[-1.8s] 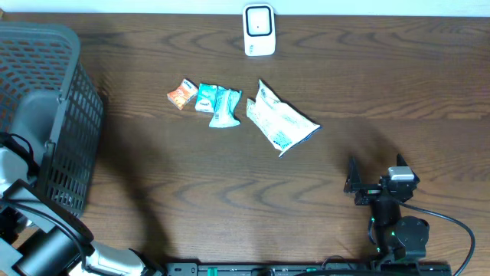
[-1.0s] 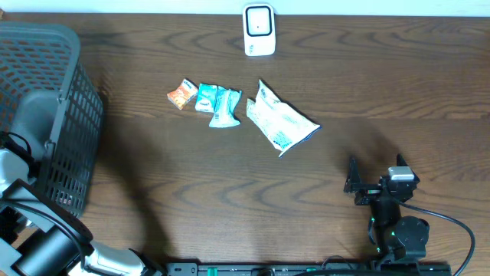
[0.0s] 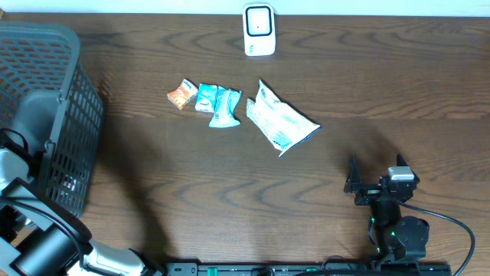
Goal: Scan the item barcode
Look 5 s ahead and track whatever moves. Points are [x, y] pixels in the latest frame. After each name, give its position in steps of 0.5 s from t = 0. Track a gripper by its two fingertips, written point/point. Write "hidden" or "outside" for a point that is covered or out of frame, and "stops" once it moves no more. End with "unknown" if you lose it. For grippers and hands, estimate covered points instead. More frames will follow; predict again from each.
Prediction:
small dark green packet: hidden hidden hidden hidden hidden [158, 73] [168, 95] [180, 116] [187, 118] stops
robot's left gripper: [58, 193]/[68, 168] [59, 193]/[75, 161] [62, 193]/[75, 171] [44, 177]/[56, 156] outside [100, 45]/[121, 30] [154, 93]/[179, 88] [169, 116]/[191, 114] [175, 117]/[197, 114] [176, 114]/[198, 111] [170, 115]/[204, 110]

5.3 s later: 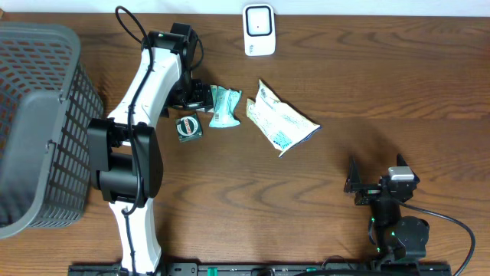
robot's left gripper: [170, 115]/[204, 111] [161, 101]/[199, 95] [130, 96]/[173, 91] stops
robot's right gripper: [352, 157]/[394, 155] [352, 157]/[394, 155] [352, 157]/[394, 155] [352, 157]/[394, 155] [346, 158]/[387, 153] [325, 170]/[356, 155] [344, 173]/[376, 147] [352, 139]/[399, 114] [322, 112]/[356, 95] [298, 125]/[328, 108] [296, 132]/[325, 116]

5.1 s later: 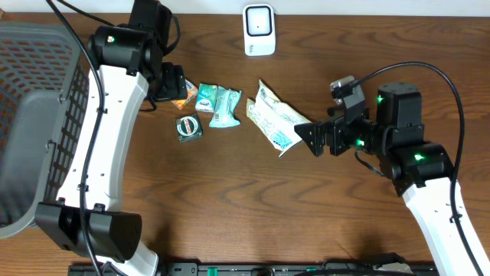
large cream snack bag: [280, 120] [280, 120] [280, 120] [293, 126] [299, 130] [298, 130] [296, 130] [297, 131] stops
robot's right gripper: [296, 127]/[325, 111] [291, 83]/[307, 77] [279, 101]/[279, 101] [309, 131]/[309, 131] [300, 88]/[300, 88] [288, 116]/[288, 116] [290, 110]/[290, 110] [278, 91]/[278, 91] [276, 109]/[276, 109] [289, 101]/[290, 100] [281, 112]/[284, 112]

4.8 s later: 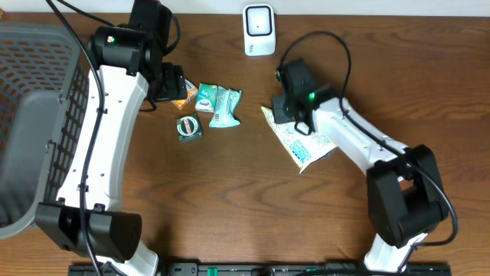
large cream snack bag: [300, 133] [300, 133] [299, 133] [289, 127] [290, 128] [291, 130] [293, 133] [292, 132] stops
robot's right gripper: [283, 108]/[284, 108] [283, 114]/[286, 114] [281, 107]/[283, 107] [267, 110]/[270, 110] [285, 115]/[285, 115] [298, 153]/[298, 153] [294, 117]/[296, 116] [284, 131]/[287, 130] [272, 111]/[276, 110] stops

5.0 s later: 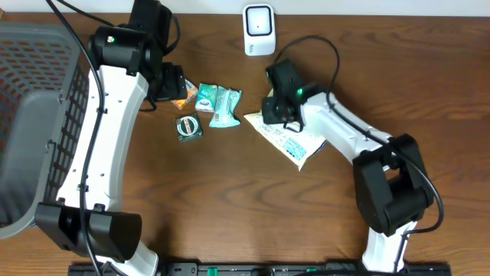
large cream snack bag: [289, 130] [289, 130] [294, 134] [294, 134] [292, 135] [289, 133] [278, 118] [275, 100] [271, 82] [269, 71] [269, 74]
robot's right gripper: [272, 113]/[275, 113] [297, 140]/[299, 139] [320, 151]/[320, 151] [314, 105]/[333, 102] [297, 129]/[318, 122] [296, 147]/[303, 144] [288, 127]/[288, 127] [293, 91]/[293, 91] [284, 89]/[284, 89] stops

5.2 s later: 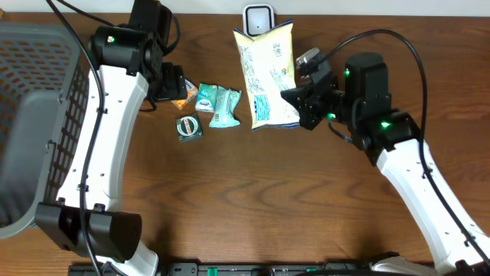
large cream snack bag: [269, 77] [271, 80] [334, 98] [344, 111] [314, 123] [324, 116] [333, 109] [343, 103] [313, 120] [323, 124] [334, 128]
robot's right gripper: [283, 93]/[283, 93] [286, 95]/[286, 95] [340, 112]/[340, 112] [347, 119]/[347, 119] [321, 131]/[321, 131] [302, 136]/[302, 136] [310, 121]/[310, 121] [347, 114]/[347, 114] [307, 136]/[315, 131] [276, 132]/[287, 124] [276, 119]/[290, 110]

